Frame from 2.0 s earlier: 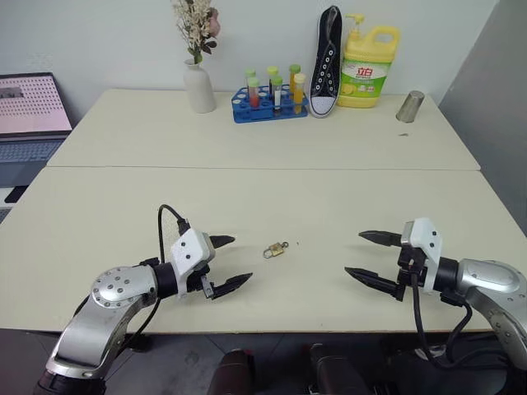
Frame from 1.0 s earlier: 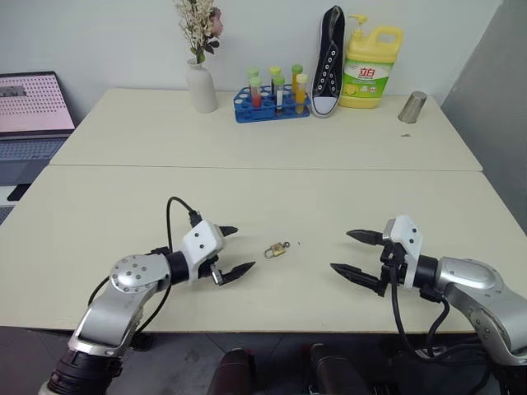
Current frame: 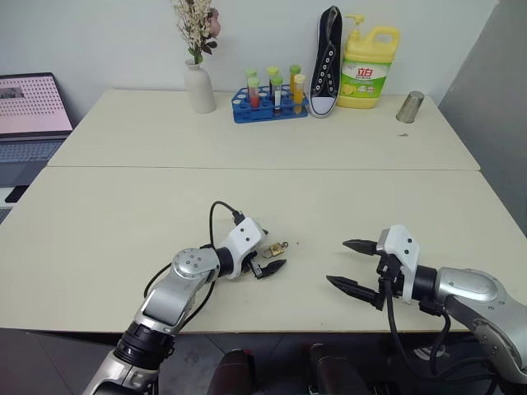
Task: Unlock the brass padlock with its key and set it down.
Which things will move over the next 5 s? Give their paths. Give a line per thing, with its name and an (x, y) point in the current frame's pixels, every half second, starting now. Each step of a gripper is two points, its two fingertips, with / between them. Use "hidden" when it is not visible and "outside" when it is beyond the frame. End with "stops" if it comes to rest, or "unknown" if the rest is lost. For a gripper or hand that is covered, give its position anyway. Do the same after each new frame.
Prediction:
brass padlock: (274, 250) (274, 249) (273, 235) (274, 236) (274, 239) (275, 239) stops
small silver key: (285, 244) (284, 244) (286, 231) (287, 234) (287, 239) (287, 239) (288, 239) (288, 240) stops
left gripper: (268, 233)/(287, 260) (276, 243)/(282, 251) (278, 226)/(282, 239) (279, 228)/(280, 240) (279, 230)/(278, 243) (280, 231)/(278, 244) (280, 232)/(278, 244) (282, 232)/(279, 245) stops
right gripper: (343, 243)/(326, 276) (342, 242)/(324, 276) (338, 236)/(322, 272) (321, 231)/(308, 266) (302, 225)/(292, 261) (292, 227)/(282, 251) (284, 238)/(284, 240) (285, 239)/(285, 240) (284, 239)/(284, 241) (284, 239)/(284, 241) (298, 237)/(293, 250)

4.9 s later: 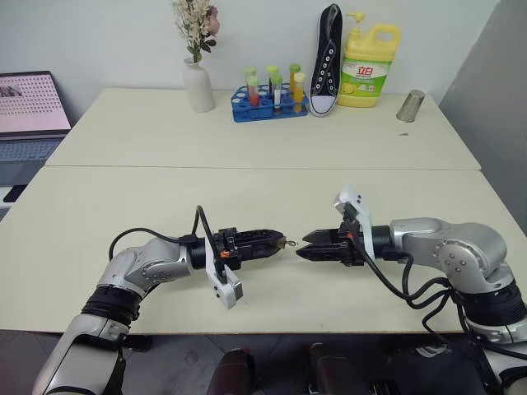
brass padlock: (278, 243) (278, 242) (280, 236) (279, 235) (280, 235) (279, 235) (279, 235) (275, 233) (285, 228) (294, 228) (290, 230)
left gripper: (283, 235)/(281, 248) (285, 234)/(282, 246) (286, 228)/(282, 241) (285, 227)/(281, 241) (286, 228)/(281, 242) (285, 228)/(281, 242) (284, 229)/(281, 242) (281, 220)/(281, 250) (251, 222)/(257, 256) (244, 211)/(245, 220) (272, 217)/(271, 221)
right gripper: (301, 239)/(296, 252) (286, 230)/(281, 245) (280, 233)/(274, 249) (279, 234)/(277, 242) (278, 234)/(278, 242) (278, 235)/(278, 242) (277, 235)/(278, 242) (276, 234)/(276, 241) (288, 230)/(286, 237) (297, 229)/(295, 236) (293, 231)/(292, 239)

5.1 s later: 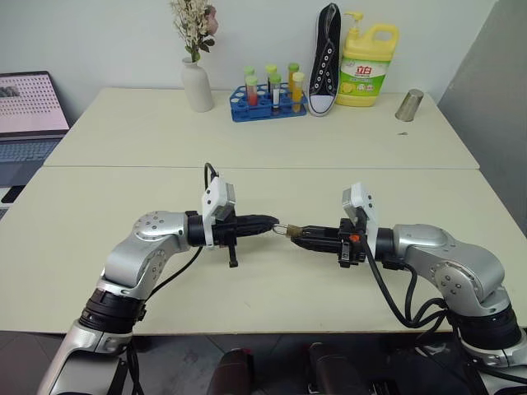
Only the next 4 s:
brass padlock: (289, 230) (288, 230) (287, 232) (286, 234) (285, 235) (287, 235) (287, 235) (294, 244) (296, 247)
left gripper: (279, 220)/(278, 223) (278, 227)/(278, 231) (279, 229)/(278, 233) (280, 232)/(279, 236) (282, 235)/(282, 239) (287, 232)/(287, 235) (280, 239)/(280, 242) (255, 235)/(257, 268) (259, 237)/(260, 280)
right gripper: (292, 231)/(291, 239) (291, 231)/(290, 239) (290, 232)/(289, 240) (289, 234)/(288, 242) (289, 235)/(287, 243) (290, 237)/(287, 244) (290, 238)/(287, 245) (296, 246)/(295, 253) (300, 249)/(298, 254)

